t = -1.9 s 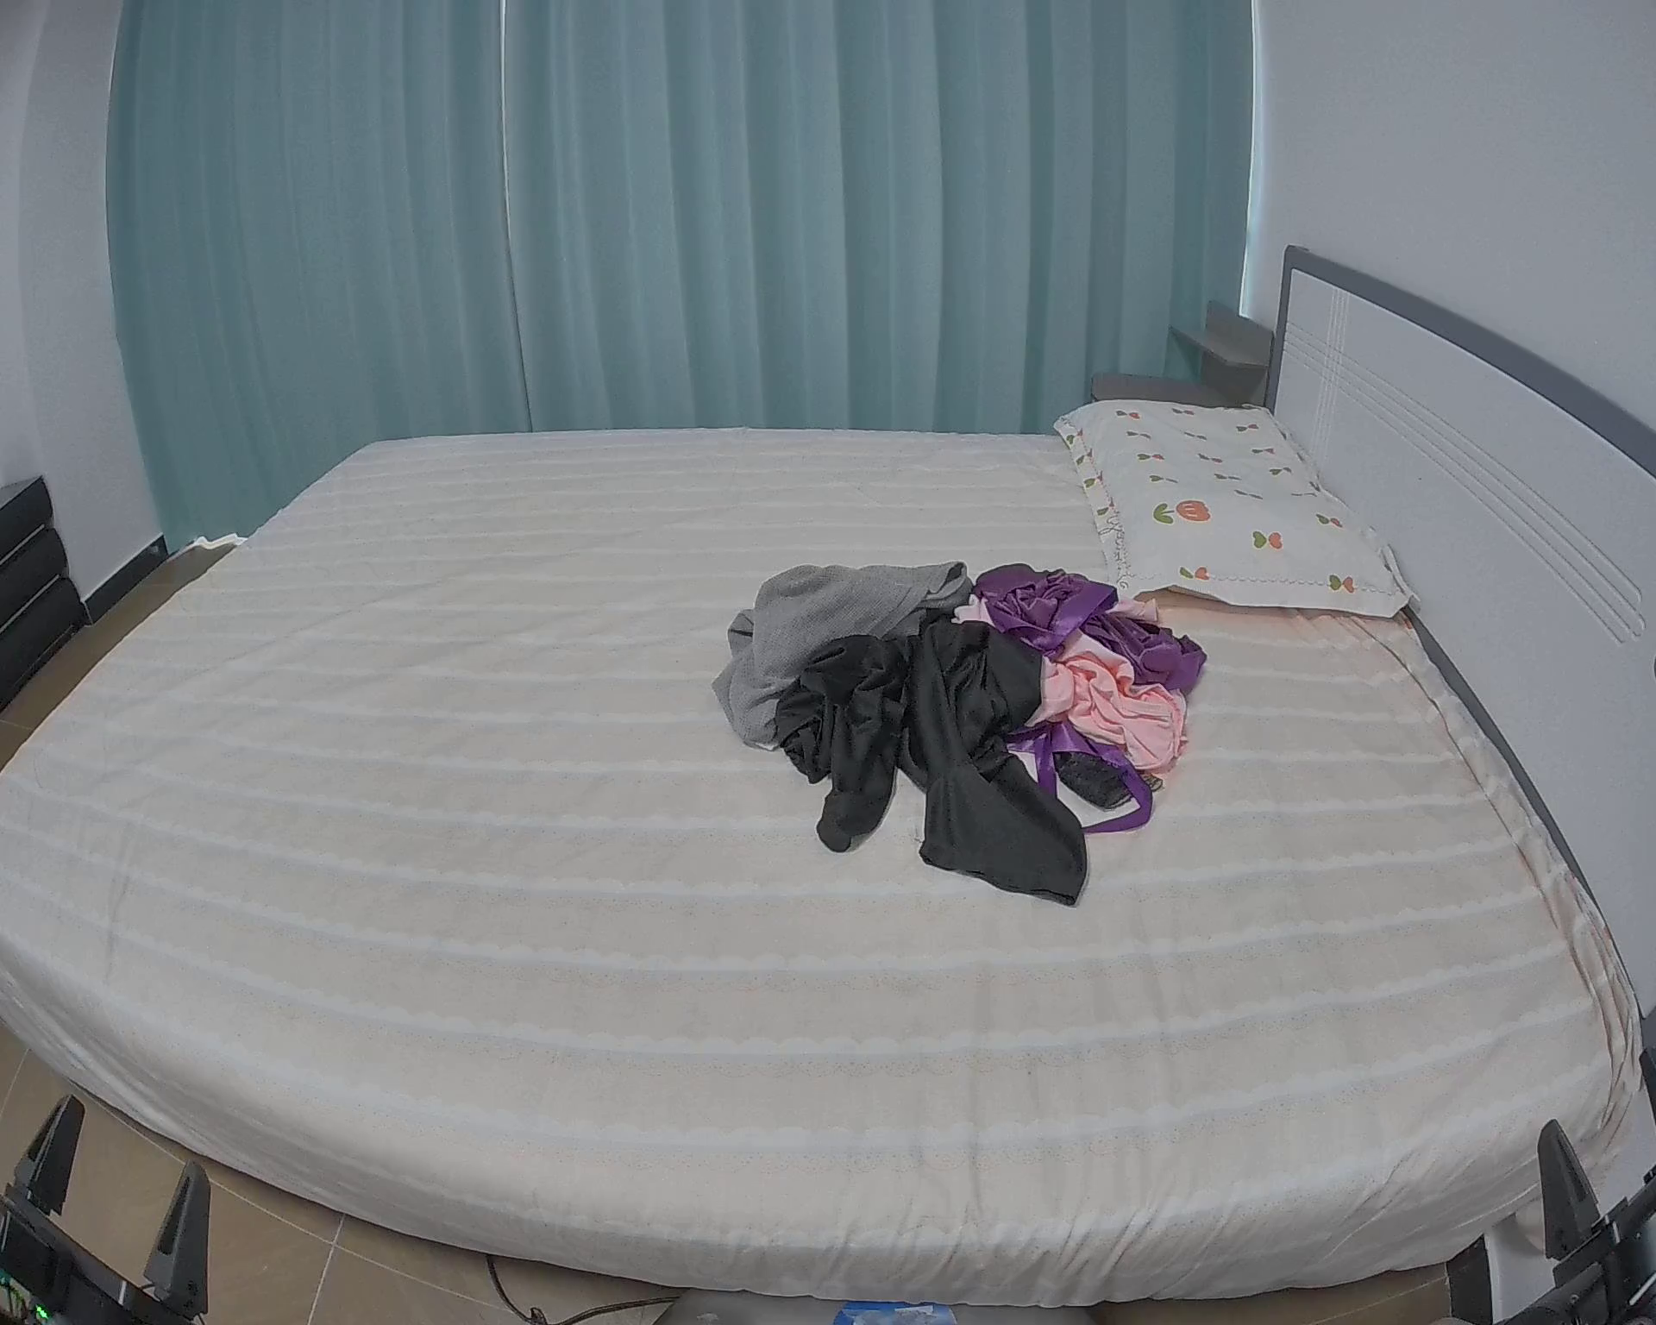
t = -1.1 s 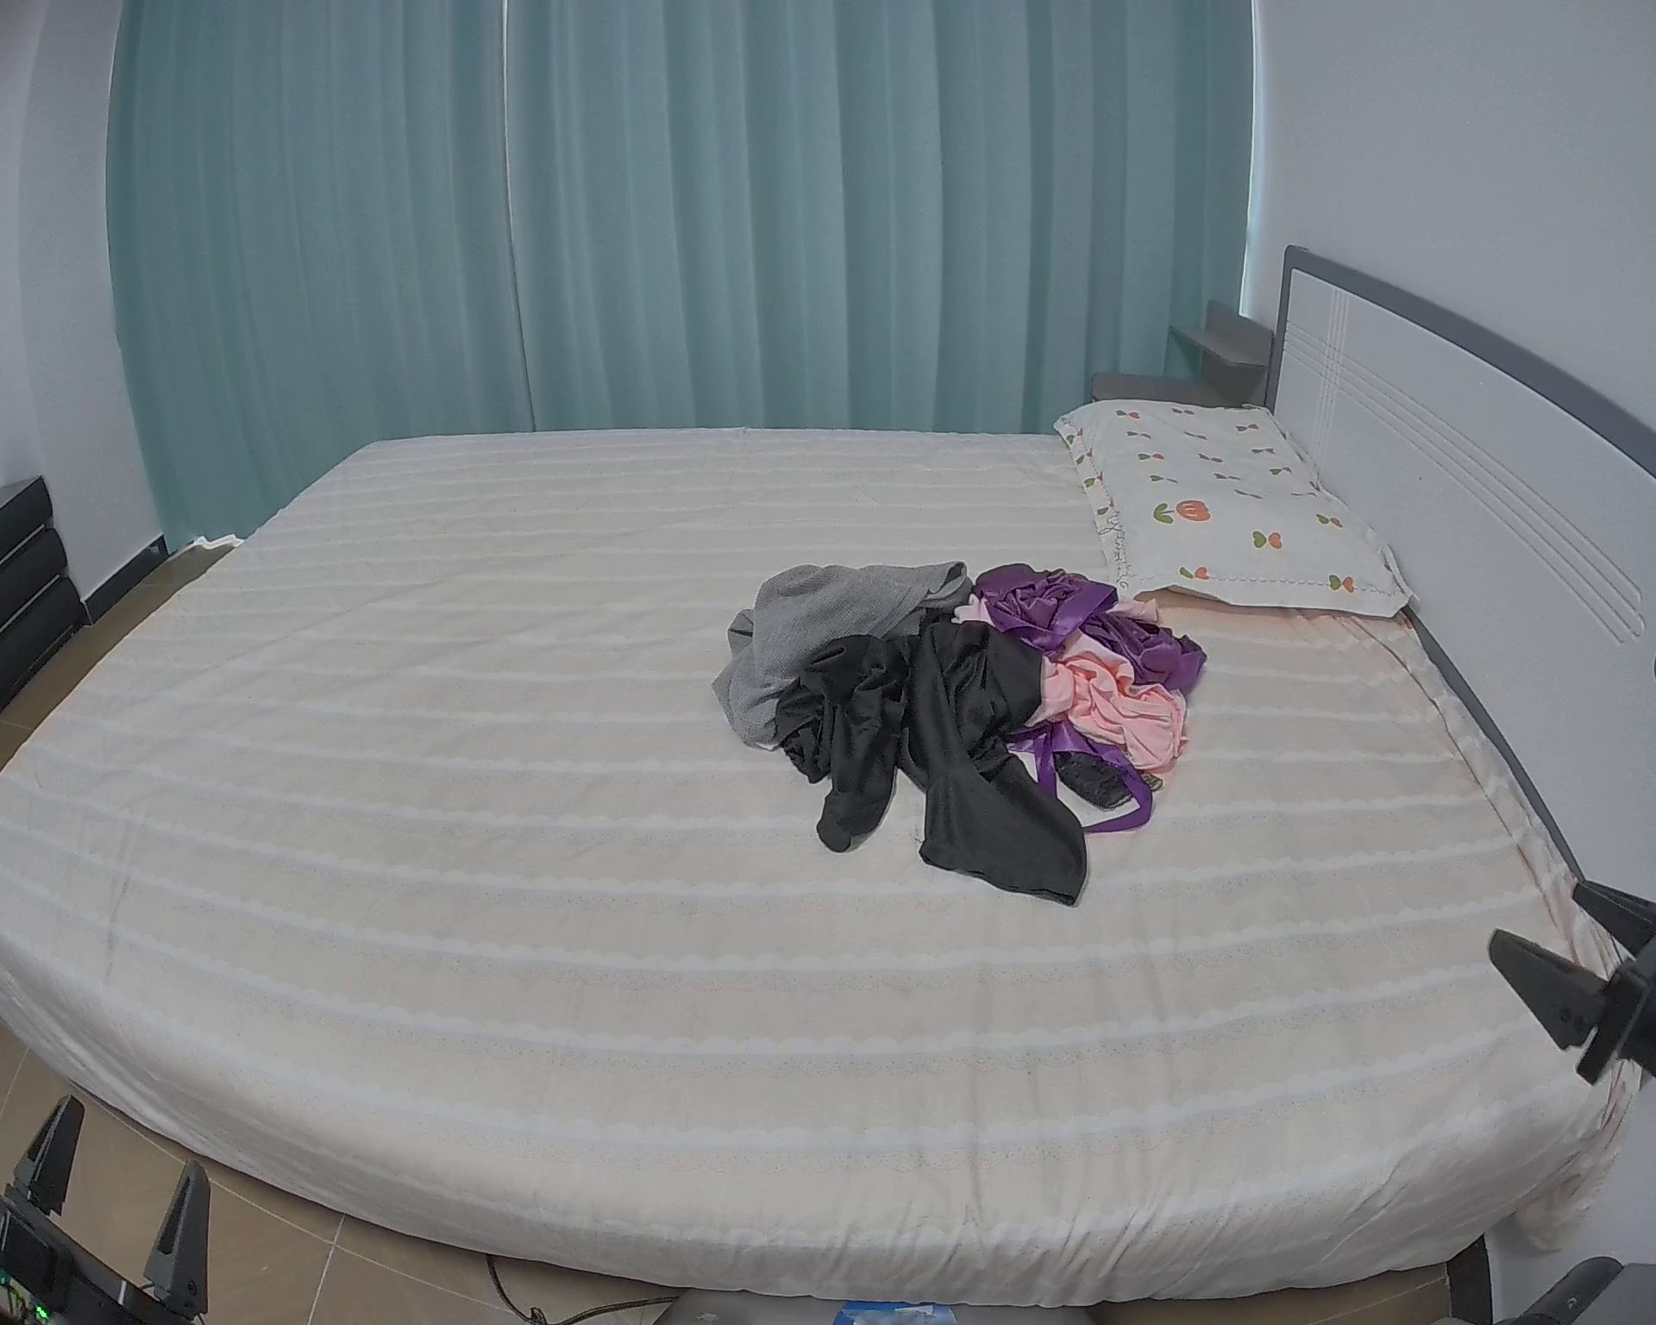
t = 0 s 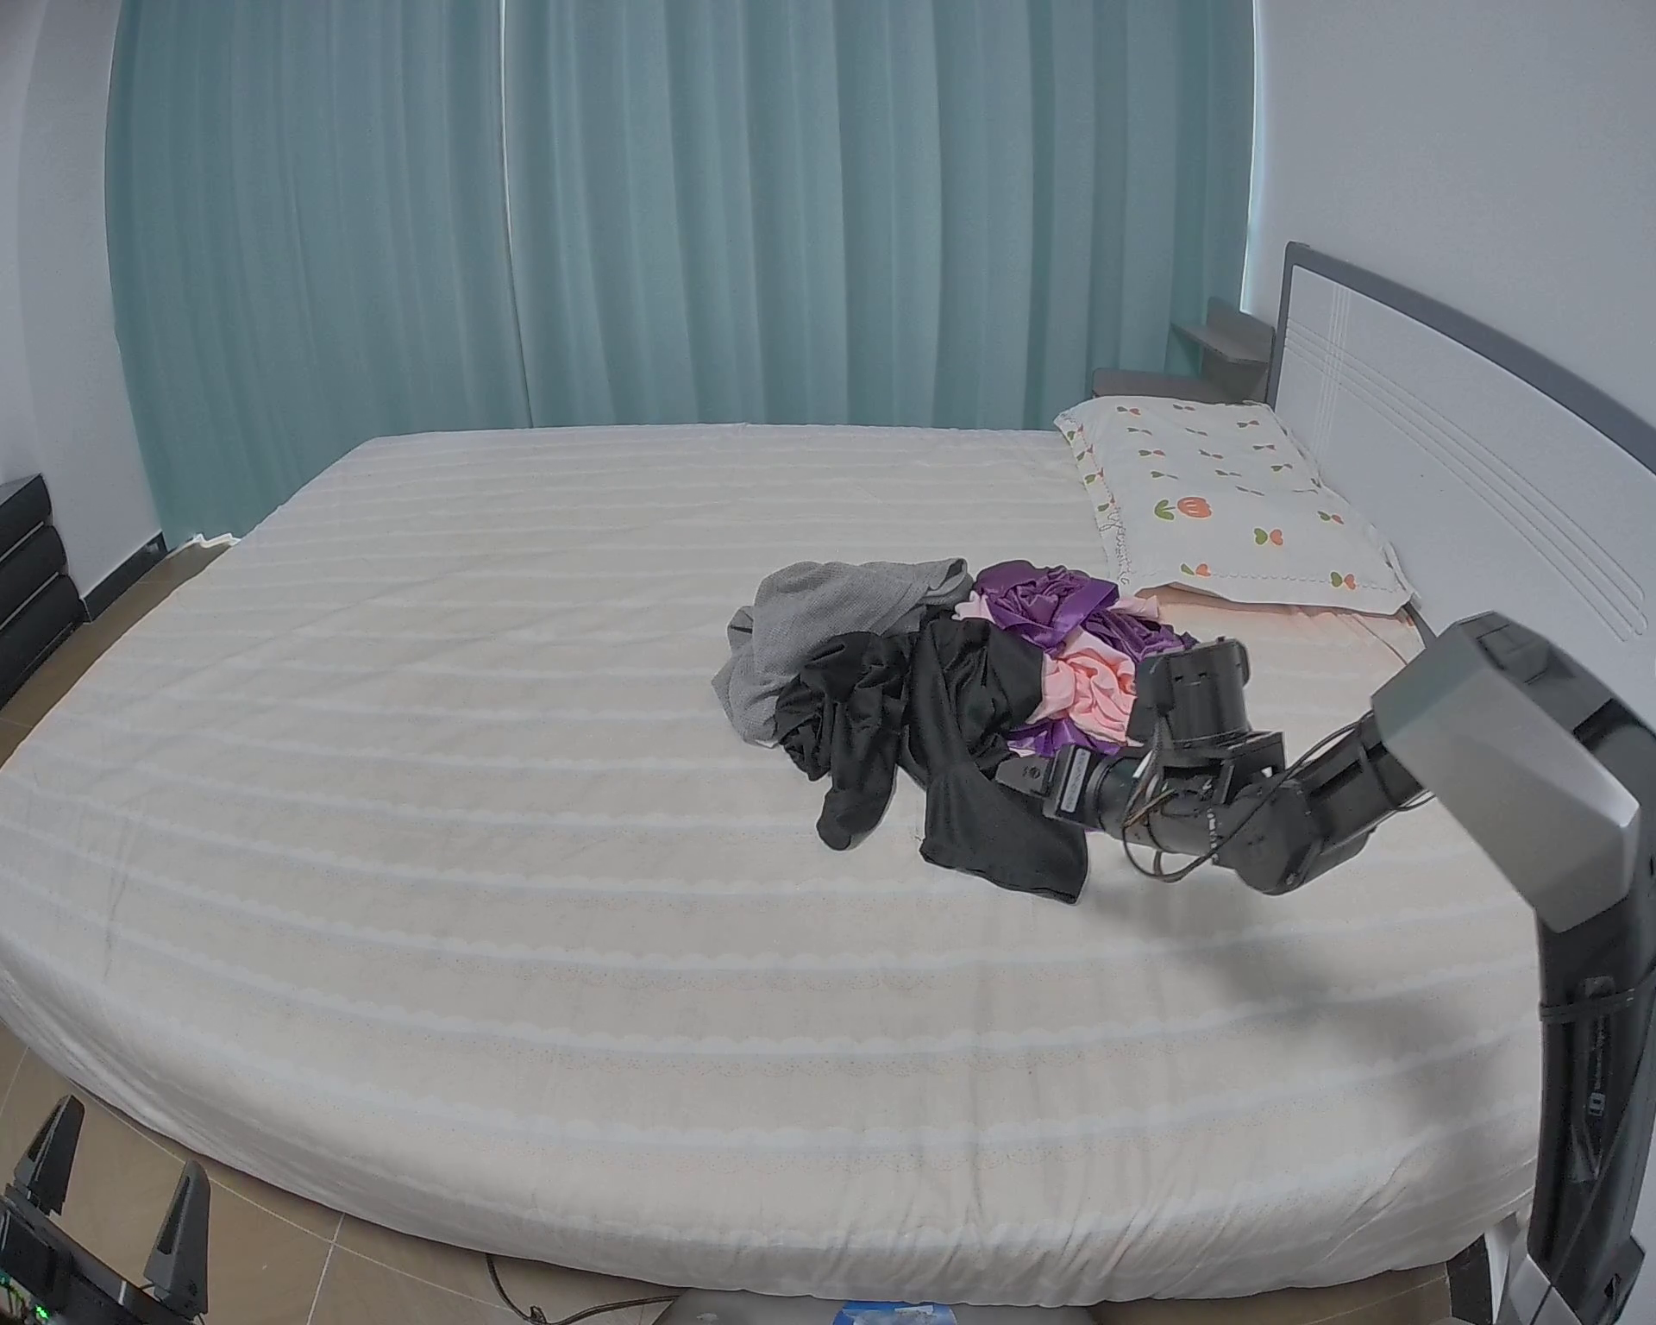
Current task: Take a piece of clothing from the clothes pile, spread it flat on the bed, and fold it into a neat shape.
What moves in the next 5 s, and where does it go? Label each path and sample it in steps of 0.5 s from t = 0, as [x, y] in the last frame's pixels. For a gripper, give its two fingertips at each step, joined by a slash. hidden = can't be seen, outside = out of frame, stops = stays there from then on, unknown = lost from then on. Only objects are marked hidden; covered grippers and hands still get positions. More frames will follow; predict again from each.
black T-shirt: [939, 740] [939, 740] [939, 740] [938, 739] [937, 737] [947, 748] [978, 769] [1032, 756] [1032, 747] [1032, 738] [1032, 730]
robot's left gripper: [81, 1103]/[197, 1167] [81, 1103]/[197, 1167] [81, 1103]/[197, 1167] [81, 1103]/[197, 1167] [81, 1103]/[197, 1167] [81, 1103]/[197, 1167] [79, 1100]/[199, 1168] [29, 1010]/[131, 1089] [220, 984]/[333, 1054] [480, 996]/[607, 1042] [685, 965]/[815, 990]
robot's right gripper: [1008, 781]/[1104, 812] [992, 827]/[1085, 856] [1007, 843]/[1099, 871] [1010, 847]/[1071, 866] [1032, 840]/[1037, 842] [1071, 830]/[1075, 834] [1110, 674]/[1114, 678] [1169, 509]/[1171, 515] [1179, 456]/[1182, 462] [1166, 445]/[1169, 452] [1163, 432]/[1165, 438]

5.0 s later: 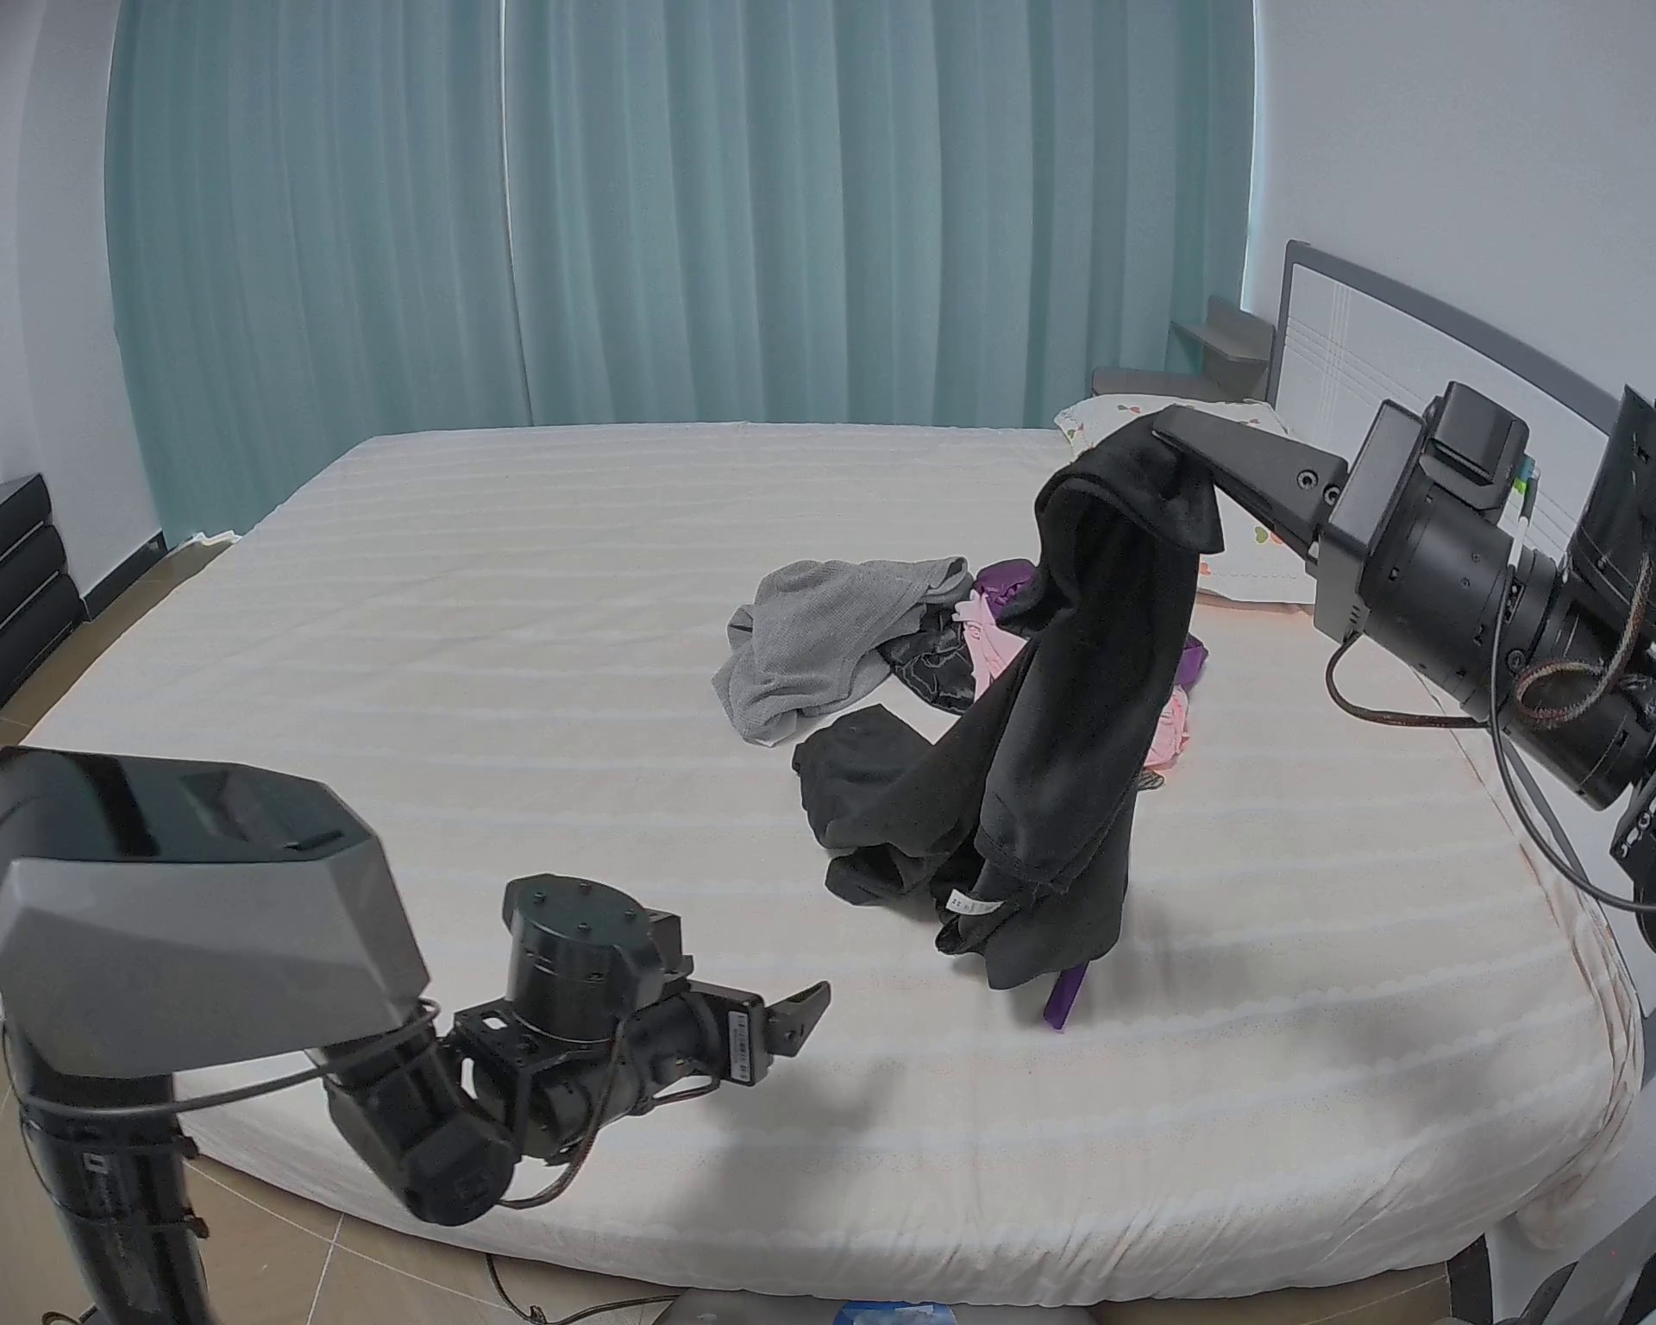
black T-shirt: [1032, 730] [1037, 715] [1043, 702] [1050, 703] [1048, 737] [1004, 800] [931, 737] [921, 904] [908, 935] [895, 926] [902, 923]
robot's left gripper: [685, 965]/[815, 990] [750, 942]/[873, 958] [789, 934]/[906, 946] [852, 923]/[904, 927] [817, 928]/[824, 928] [690, 791]/[698, 789] [576, 570]/[583, 564] [614, 821]/[621, 817] [618, 912]/[625, 907] [568, 891]/[574, 886] [571, 896]/[576, 891]
robot's right gripper: [1163, 432]/[1165, 438] [1161, 400]/[1163, 407] [1169, 367]/[1170, 375] [1178, 367]/[1180, 375] [1205, 400]/[1207, 407] [1179, 445]/[1182, 451] [1197, 363]/[1201, 369] [1103, 718]/[1106, 722] [1096, 781]/[1100, 784] [1104, 772]/[1108, 776] [1113, 769]/[1117, 772]

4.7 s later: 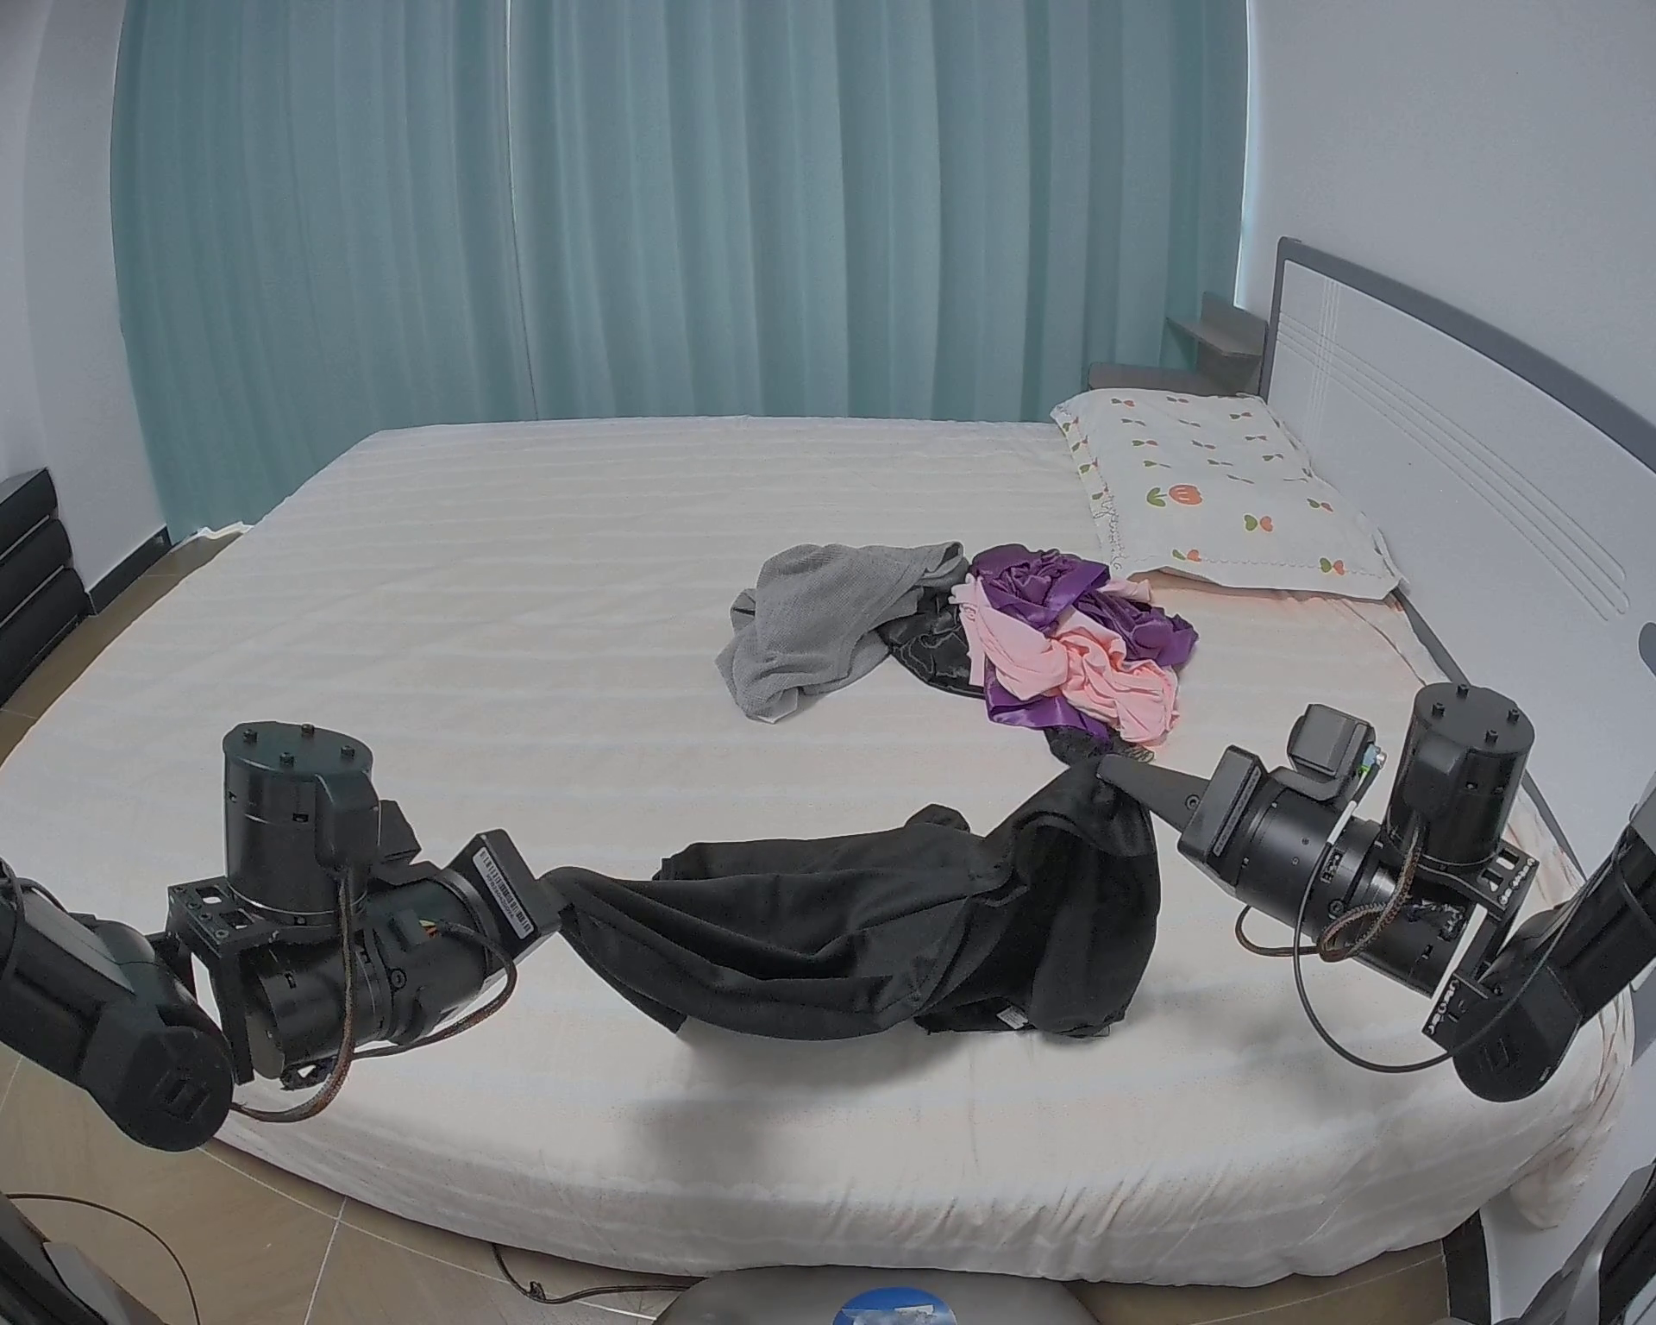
black T-shirt: [890, 921] [910, 924] [931, 927] [956, 928] [976, 927] [978, 919] [979, 917] [983, 908] [993, 839] [966, 798] [919, 805]
robot's left gripper: [568, 899]/[574, 894] [574, 897]/[579, 892] [568, 888]/[573, 883] [566, 886]/[572, 880] [564, 879]/[569, 874] [558, 870]/[563, 865] [562, 873]/[567, 868] [555, 864]/[560, 858] [498, 795]/[502, 789] [455, 551]/[460, 543] [555, 546]/[559, 539]
robot's right gripper: [1107, 774]/[1111, 777] [1124, 764]/[1128, 767] [1143, 753]/[1147, 756] [1144, 744]/[1148, 747] [1160, 721]/[1164, 725] [1162, 715]/[1166, 718] [1163, 715]/[1167, 718] [1184, 709]/[1187, 712] [1314, 577]/[1315, 582] [1388, 307]/[1390, 314] [1215, 370]/[1218, 375]

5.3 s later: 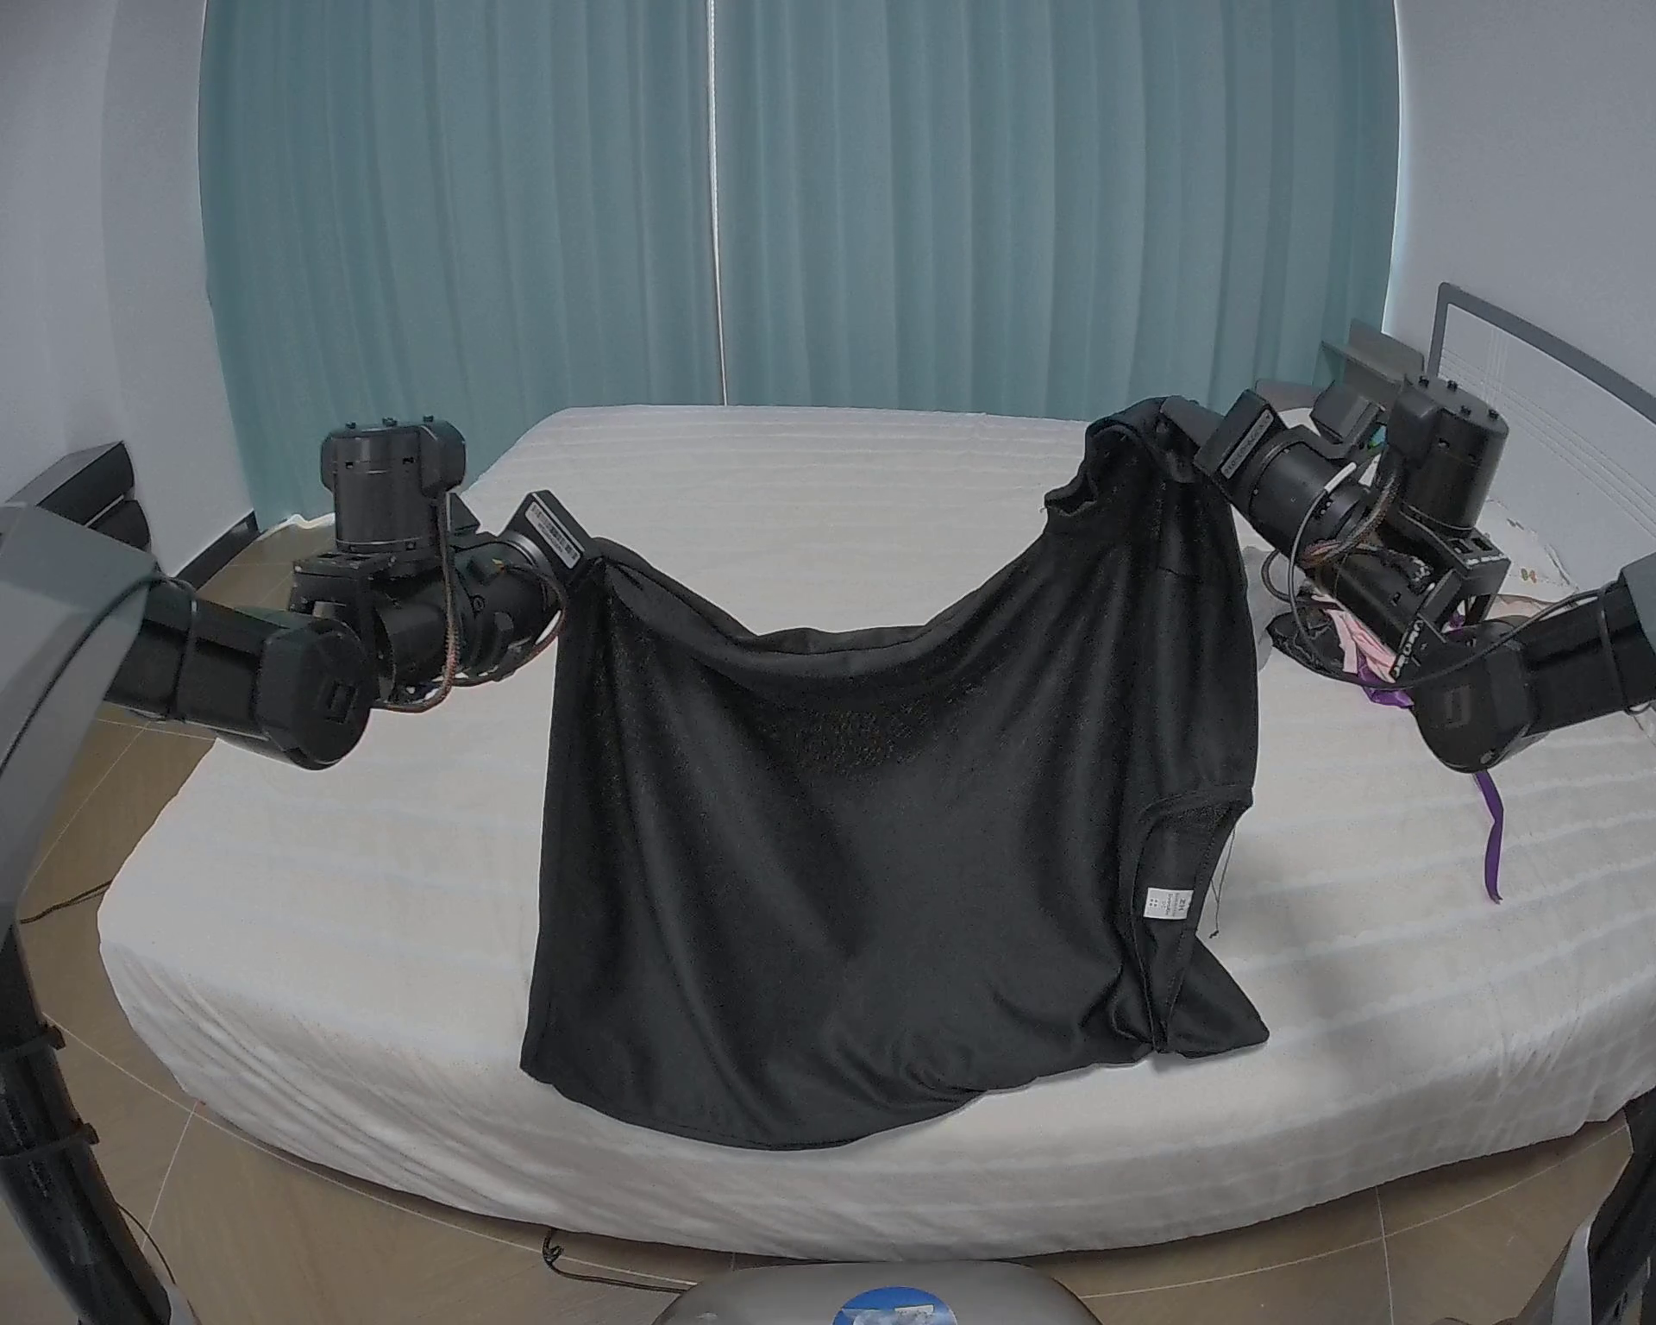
black T-shirt: [900, 833] [893, 925] [887, 999] [884, 1001] [882, 1003] [882, 1000] [892, 982] [900, 969] [900, 970] [894, 970] [866, 964]
robot's left gripper: [596, 569]/[600, 563] [640, 678]/[645, 673] [655, 794]/[694, 758] [587, 851]/[654, 766] [542, 894]/[598, 795] [529, 912]/[573, 804] [525, 918]/[570, 811] [533, 934]/[578, 829] [534, 939]/[580, 836] [533, 943]/[579, 839] [537, 954]/[586, 850]
robot's right gripper: [1170, 420]/[1174, 424] [1133, 568]/[1137, 572] [1075, 712]/[1132, 742] [1129, 708]/[1198, 766] [1127, 744]/[1194, 805] [1078, 790]/[1145, 844] [1101, 730]/[1105, 734] [1107, 687]/[1127, 704] [1101, 720]/[1169, 775] [1154, 784]/[1215, 855] [1199, 830]/[1252, 908]

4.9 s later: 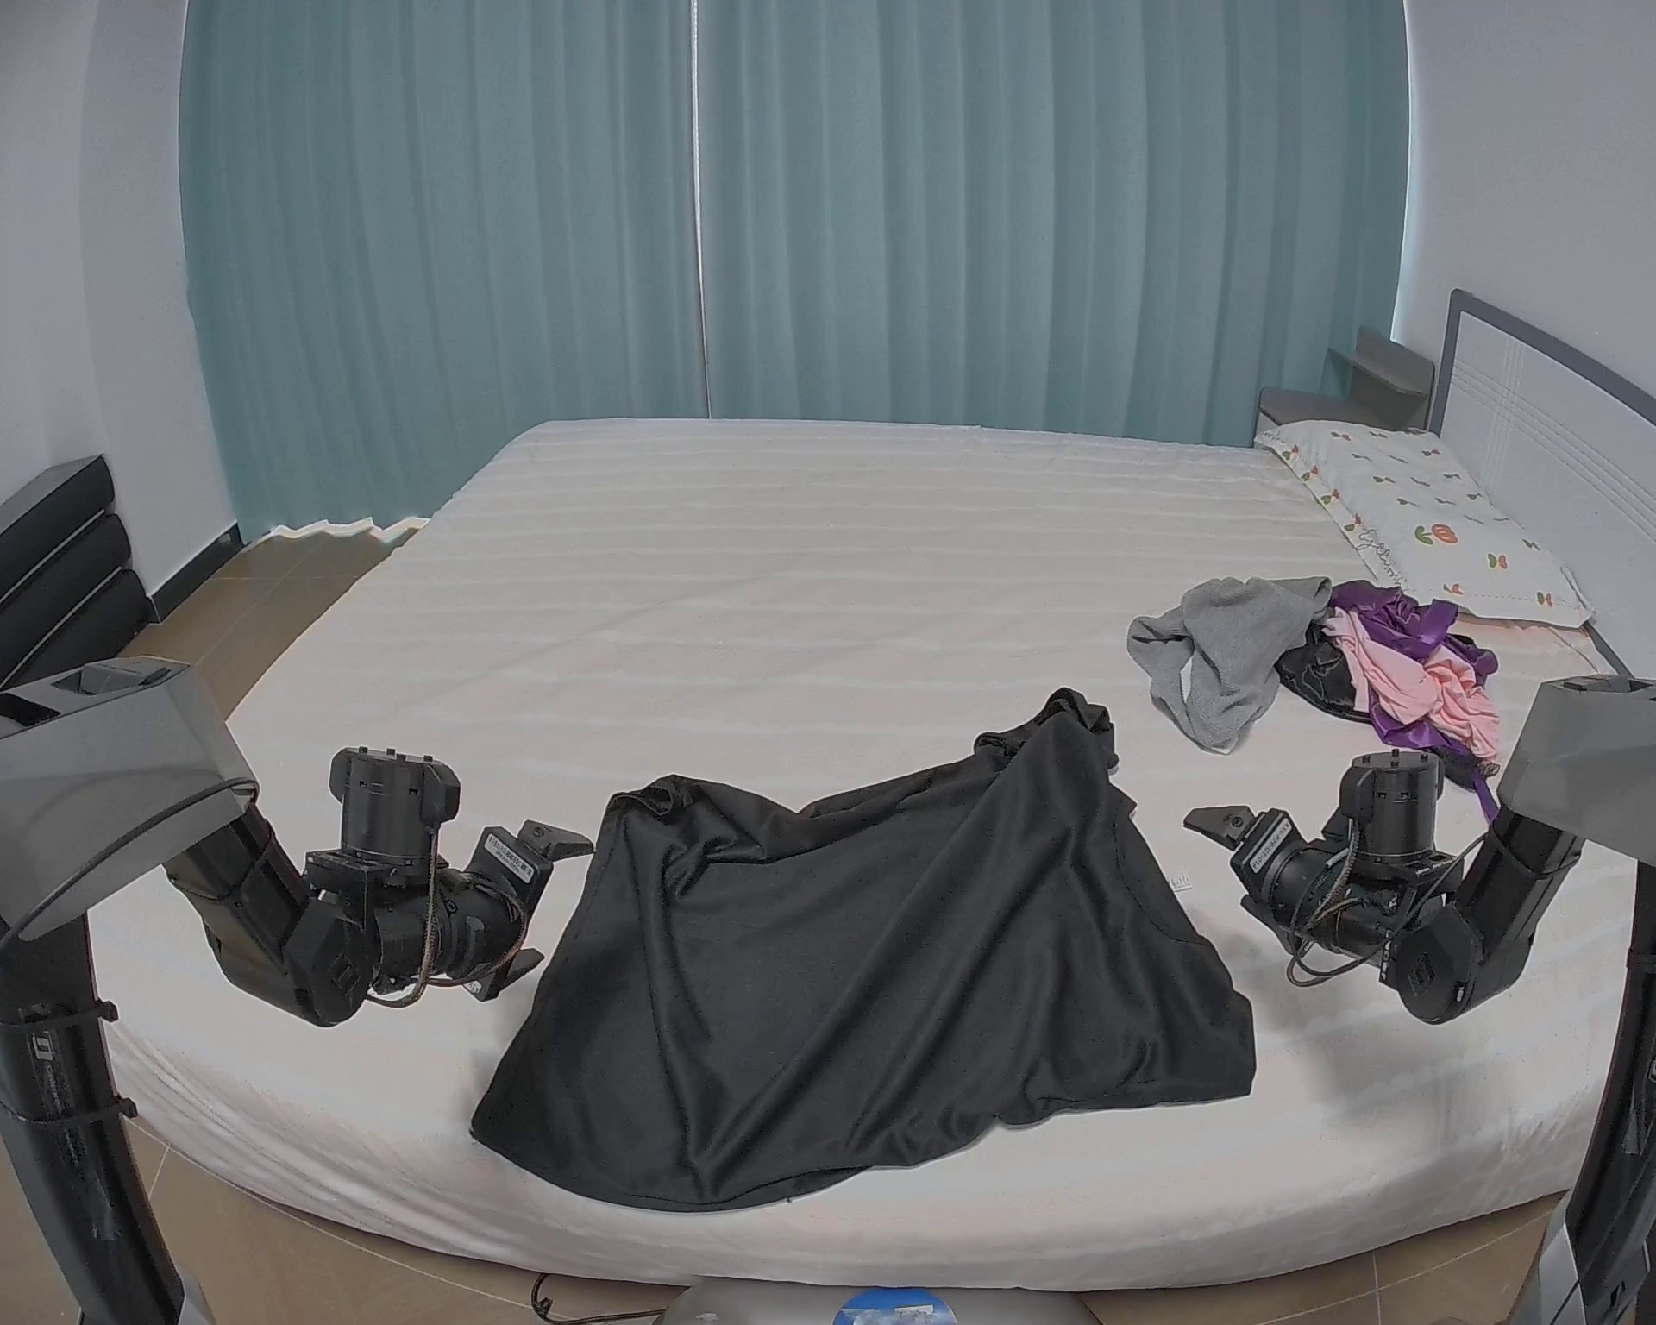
black T-shirt: [869, 968] [854, 951] [841, 935] [841, 929] [841, 929] [841, 926] [844, 916] [841, 906] [837, 893] stops
robot's left gripper: [537, 954]/[586, 850] [530, 981]/[582, 876] [469, 1088]/[544, 1005] [449, 1096]/[530, 1025] [475, 1081]/[508, 1056] [459, 1051]/[465, 1047] [434, 1016]/[439, 1012] [425, 973]/[429, 968] [436, 970]/[439, 964] [447, 993]/[450, 988] [448, 996]/[452, 991]
robot's right gripper: [1194, 825]/[1248, 903] [1195, 865]/[1252, 943] [1202, 895]/[1259, 970] [1195, 917]/[1254, 988] [1188, 930]/[1250, 997] [1172, 970]/[1239, 1026] [1176, 970]/[1203, 990] [1172, 876]/[1176, 879] [1132, 787]/[1136, 790] [1091, 769]/[1134, 805] [1101, 807]/[1164, 860]

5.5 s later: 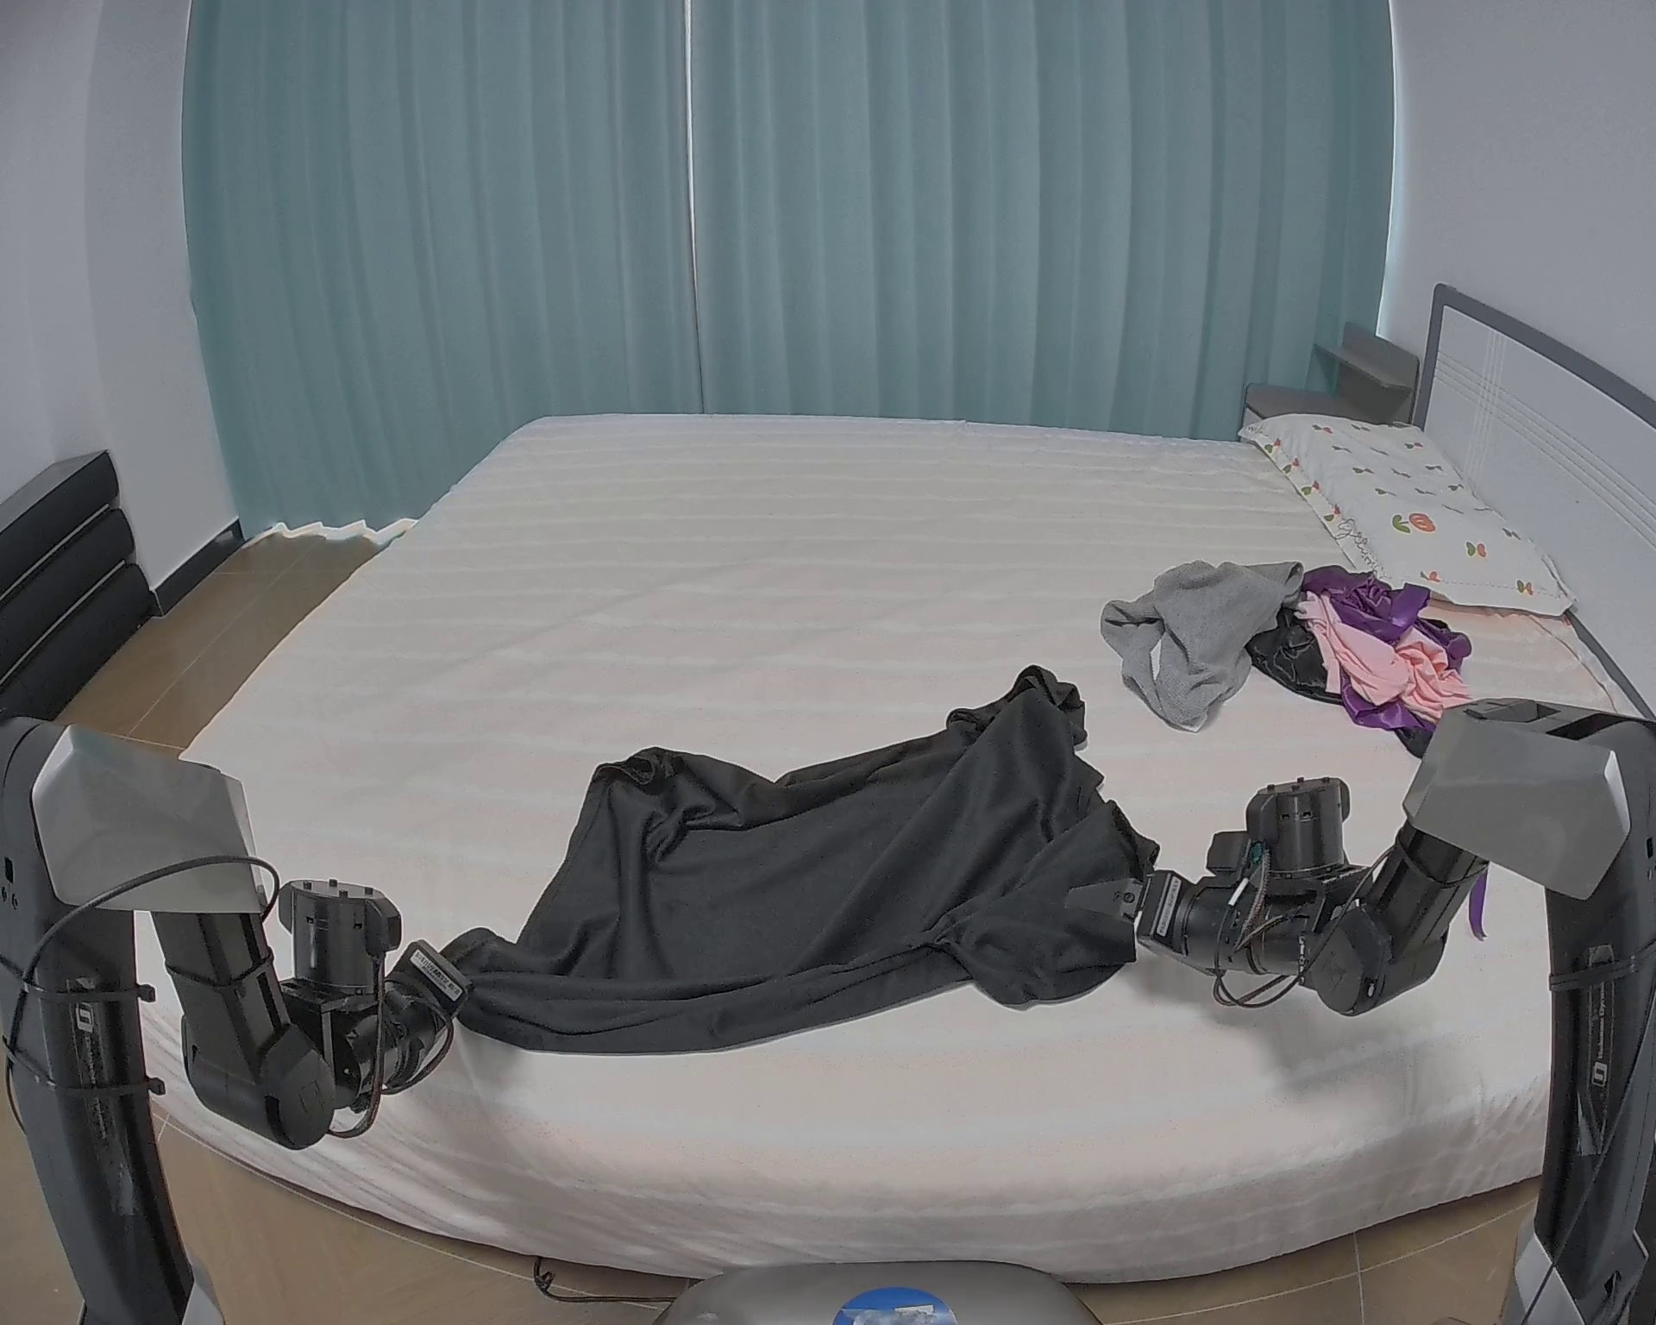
black T-shirt: [836, 888] [842, 895] [855, 912] [873, 945] [874, 968] [869, 973] [869, 974] [869, 978] stops
robot's left gripper: [448, 997]/[452, 992] [448, 997]/[452, 992] [441, 1004]/[445, 999] [430, 1056]/[436, 1053] [431, 1086]/[438, 1084] [434, 1094]/[440, 1092] [434, 1097]/[440, 1095] [426, 1123]/[432, 1122] [416, 1144]/[436, 1141] [375, 1114]/[480, 1093] [372, 1065]/[473, 1033]
robot's right gripper: [1074, 902]/[1144, 939] [1105, 943]/[1111, 946] [1189, 996]/[1193, 998] [1254, 1125]/[1258, 1126] [1238, 1203]/[1246, 1203] [1197, 1113]/[1275, 1123] [1205, 1054]/[1260, 1067] [1259, 1089]/[1263, 1090] [1267, 1097]/[1274, 1099] [1247, 1019]/[1315, 1053] [1239, 988]/[1306, 1026]

